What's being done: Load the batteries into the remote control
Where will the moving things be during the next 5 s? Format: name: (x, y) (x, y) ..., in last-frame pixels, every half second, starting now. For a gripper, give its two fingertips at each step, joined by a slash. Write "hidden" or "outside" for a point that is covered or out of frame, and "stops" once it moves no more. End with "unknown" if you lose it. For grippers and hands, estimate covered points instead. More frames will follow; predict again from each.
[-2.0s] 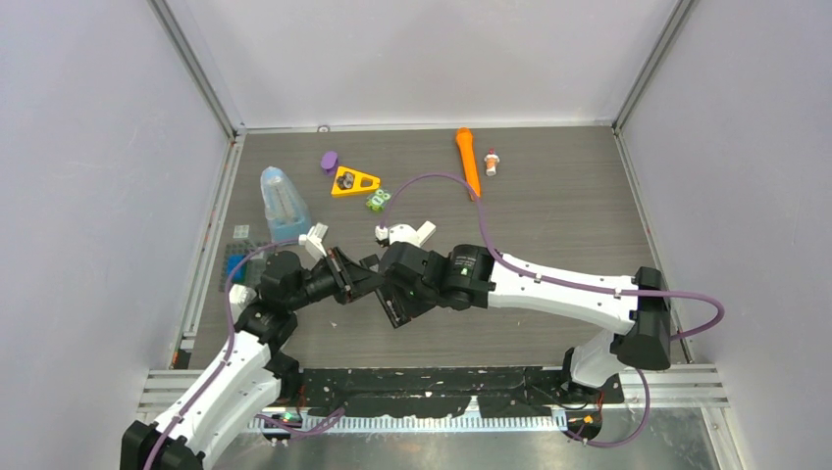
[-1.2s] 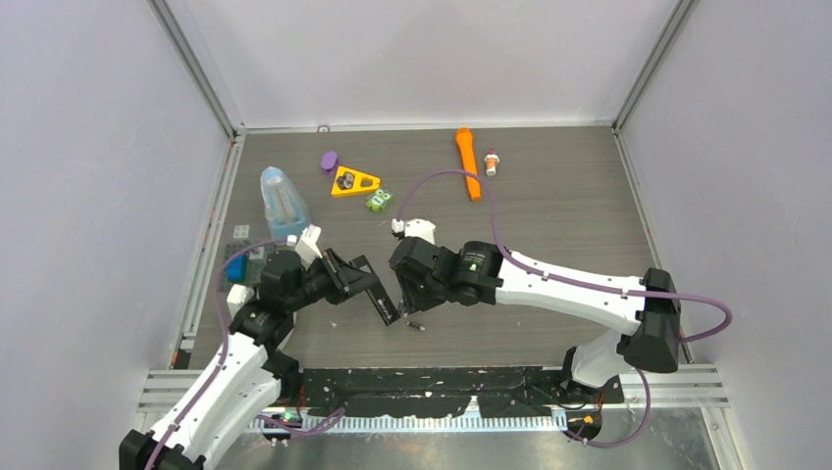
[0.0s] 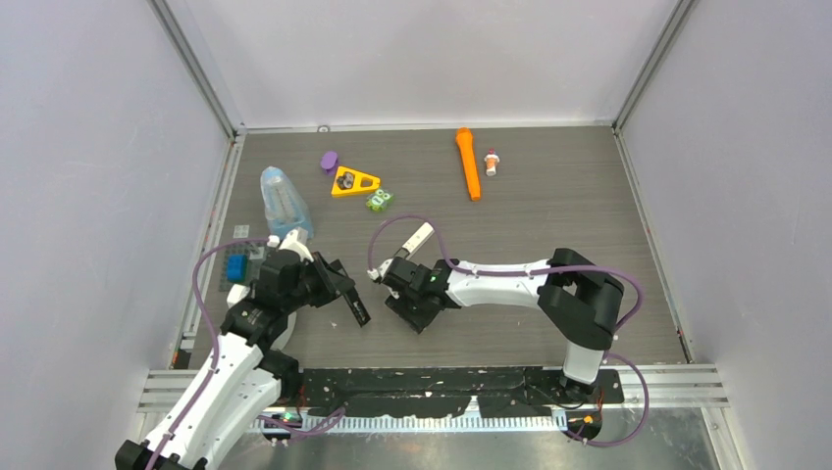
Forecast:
black remote control: (348, 293) (354, 290) (371, 287) (380, 285) (381, 284) (381, 285) (382, 287) (382, 288) (383, 288) (378, 276) (366, 263)
small black battery: hidden hidden (395, 258) hidden hidden hidden hidden hidden hidden (390, 288) (382, 273)
robot's left gripper: (348, 282)/(351, 281) (353, 279)/(356, 278) (372, 276)/(373, 275) (380, 273)/(381, 271) (381, 272)/(381, 270) (381, 273)/(381, 271) (381, 276)/(381, 274) (381, 277)/(382, 274) (381, 276)/(382, 274) (374, 262)/(373, 260) (364, 249)/(362, 246)
robot's right gripper: (414, 327)/(422, 317) (418, 326)/(420, 324) (406, 288)/(409, 287) (401, 294)/(405, 292) (402, 302)/(406, 299) (399, 305)/(405, 301) (398, 305)/(404, 300) (393, 306)/(402, 301) (386, 301)/(409, 291) (402, 285)/(432, 285) (393, 270)/(414, 275)

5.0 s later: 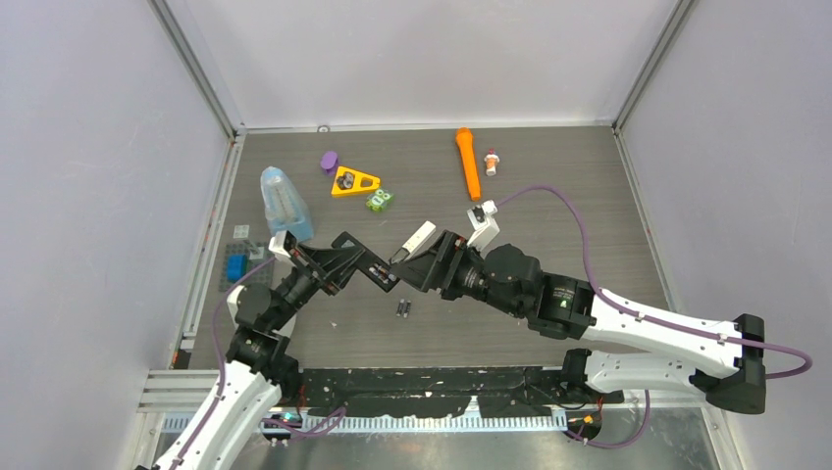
black battery cover: hidden hidden hidden hidden hidden hidden (478, 290) (478, 290) hidden (476, 291) (464, 277)
small black battery: (381, 271) (379, 269) (378, 269) (379, 270) (381, 272) (386, 279) (385, 288) stops
robot's left gripper: (363, 248)/(361, 245) (362, 246)/(360, 243) (363, 247)/(360, 243) (363, 248)/(361, 245) (363, 250)/(361, 247) (366, 252)/(365, 249) (373, 257)/(373, 257) (369, 264)/(370, 263) stops
robot's right gripper: (393, 269)/(413, 274) (392, 268)/(409, 273) (390, 269)/(406, 275) (389, 271)/(404, 276) (393, 273)/(400, 276) (396, 272)/(421, 278) (426, 270)/(458, 266) (466, 300)/(496, 280) (479, 306)/(497, 279) (482, 301)/(492, 286) (471, 287)/(480, 276)

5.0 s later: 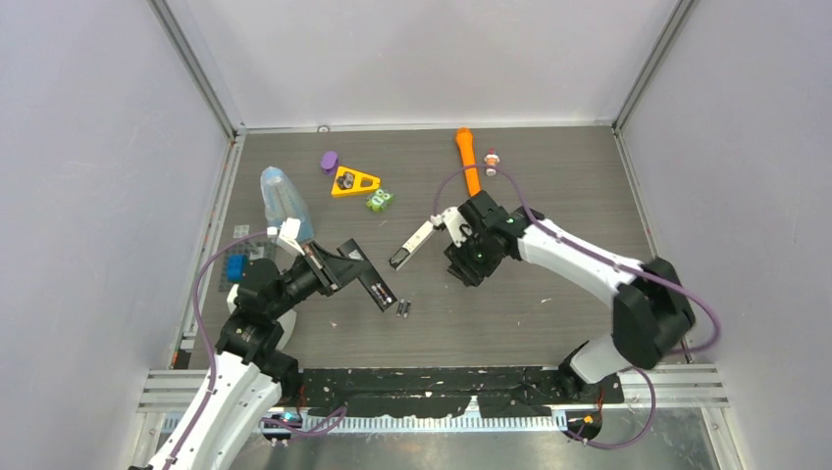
black remote control: (367, 275) (364, 269) (358, 266) (319, 264) (273, 266) (265, 276) (268, 277) (298, 277) (312, 277) (318, 277) (317, 272)
black battery cover: (462, 274) (401, 278) (334, 398) (335, 403) (335, 403) (335, 403) (335, 403) (397, 319) (445, 308) (449, 305) hidden
small black battery: (380, 291) (378, 283) (373, 279) (338, 274) (294, 275) (285, 285) (287, 286) (317, 288) (331, 288) stops
robot's left gripper: (366, 263)/(368, 262) (364, 257)/(365, 256) (355, 256)/(357, 255) (322, 246)/(325, 244) (257, 261)/(260, 259) (257, 268)/(260, 265) (259, 268)/(263, 265) (292, 266)/(296, 264) (313, 266)/(316, 264) stops
robot's right gripper: (467, 284)/(477, 272) (412, 292)/(422, 281) (390, 291)/(403, 284) (375, 353)/(393, 330) (335, 393)/(345, 367) (337, 396)/(342, 383) (342, 380)/(343, 379) (409, 312)/(410, 312) (462, 304)/(471, 305) (452, 299)/(465, 291) (471, 301)/(471, 284)

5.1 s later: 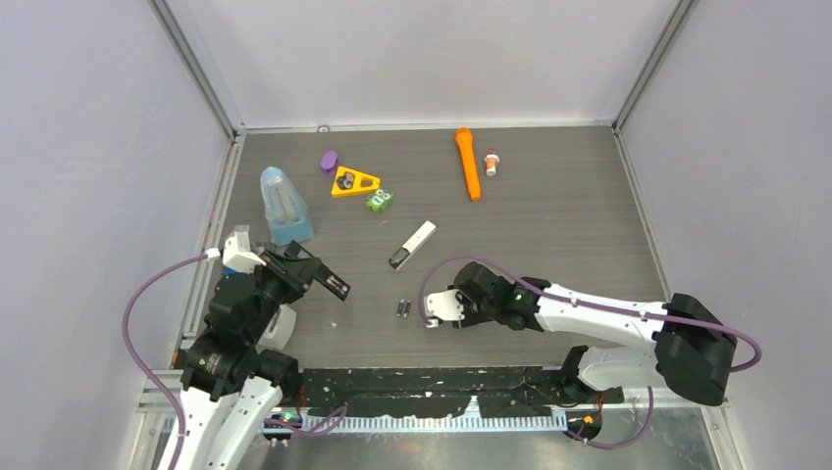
black remote control: (317, 270) (320, 269) (320, 269) (320, 269) (320, 269) (320, 269) (320, 269) (320, 269) (335, 269) (355, 252) (355, 238)
black battery cover: hidden hidden hidden hidden hidden hidden hidden hidden hidden (399, 238) (384, 229)
small black battery: (335, 282) (338, 280) (338, 280) (338, 280) (338, 280) (338, 280) (338, 280) (338, 280) (354, 280) (374, 261) hidden
robot's left gripper: (313, 260)/(316, 258) (315, 258)/(318, 256) (316, 258)/(319, 256) (316, 258)/(319, 257) (316, 258)/(319, 257) (316, 258)/(319, 257) (316, 258)/(319, 257) (316, 258)/(319, 257) (330, 259)/(332, 257) (351, 242)/(351, 239) (348, 224)/(346, 221)
robot's right gripper: (475, 306)/(472, 289) (464, 309)/(460, 294) (444, 308)/(441, 293) (442, 309)/(439, 293) (450, 307)/(446, 292) (457, 315)/(452, 301) (449, 311)/(446, 301) (440, 302)/(440, 301) (415, 269)/(416, 268) (401, 239)/(402, 239) (380, 230)/(379, 230)

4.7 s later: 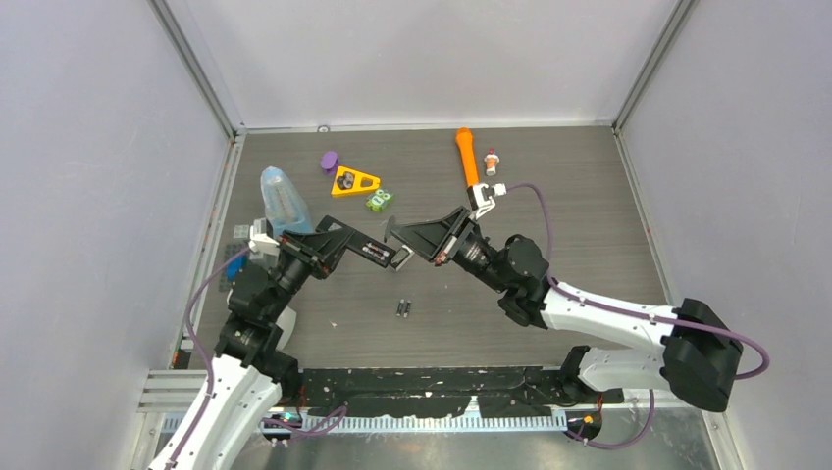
black remote control: (358, 241) (353, 235) (349, 229) (345, 226) (343, 227) (341, 224) (337, 221) (334, 228) (331, 242) (334, 268) (346, 275)
black battery cover: (390, 230) (379, 229) (368, 229) (363, 228) (363, 227) (364, 225) (373, 218) (431, 291) (478, 345) (487, 348) (487, 348)
small black battery: (377, 249) hidden hidden hidden hidden hidden (351, 219) (351, 227) (350, 244) (353, 273) (364, 284)
small black battery: (400, 308) (400, 308) (400, 308) (400, 308) (400, 308) (400, 308) (400, 308) (397, 306) (390, 305) (384, 303) (383, 302)
robot's left gripper: (350, 230)/(349, 228) (346, 220)/(343, 217) (341, 219)/(338, 215) (337, 217)/(334, 214) (337, 219)/(333, 216) (332, 215)/(328, 212) (328, 212)/(324, 208) (327, 214)/(323, 211) (319, 237)/(317, 233) (327, 260)/(328, 257) (346, 269)/(348, 267)
robot's right gripper: (392, 229)/(392, 229) (381, 226)/(380, 227) (374, 227)/(374, 227) (373, 226)/(373, 226) (375, 223)/(374, 224) (376, 223)/(376, 223) (376, 223)/(375, 223) (381, 226)/(376, 228) (408, 232)/(412, 237) (461, 310)/(486, 308) (475, 330)/(493, 341)

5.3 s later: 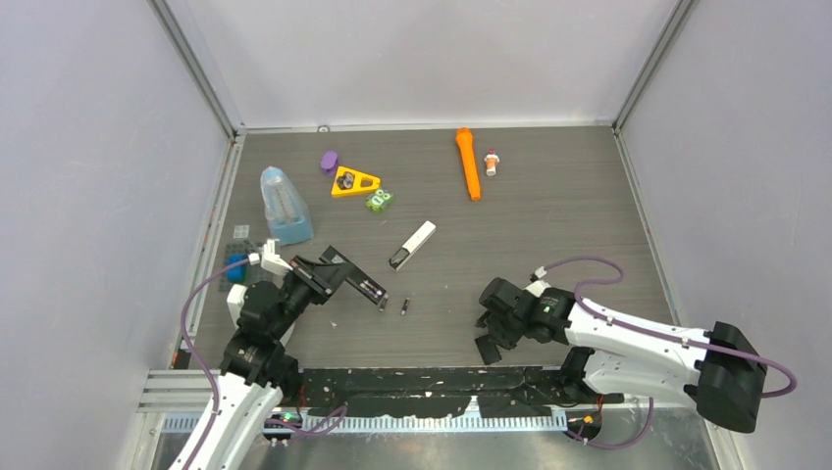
black remote control: (354, 275) (355, 273) (355, 273) (358, 273) (363, 269) (364, 260) (358, 253) (355, 247) stops
black battery cover: (487, 348) (487, 348) (486, 344) (467, 324) (424, 276) (384, 248) (369, 251) stops
small black battery: (370, 287) (372, 285) (372, 284) (375, 285) (380, 280) (379, 270) hidden hidden hidden hidden hidden
robot's left gripper: (349, 265)/(351, 263) (350, 263)/(352, 261) (350, 263)/(352, 261) (350, 264)/(351, 262) (362, 262)/(361, 259) (361, 247)/(359, 243) (356, 240)/(354, 237) (352, 234)/(349, 231) stops
robot's right gripper: (479, 325)/(491, 337) (480, 328)/(488, 336) (476, 331)/(480, 335) (471, 330)/(472, 331) (415, 261)/(415, 261) (370, 243)/(370, 243) (366, 244)/(365, 244) (372, 245)/(372, 246) (377, 251)/(377, 252) (380, 251)/(380, 254) (382, 254)/(383, 257)

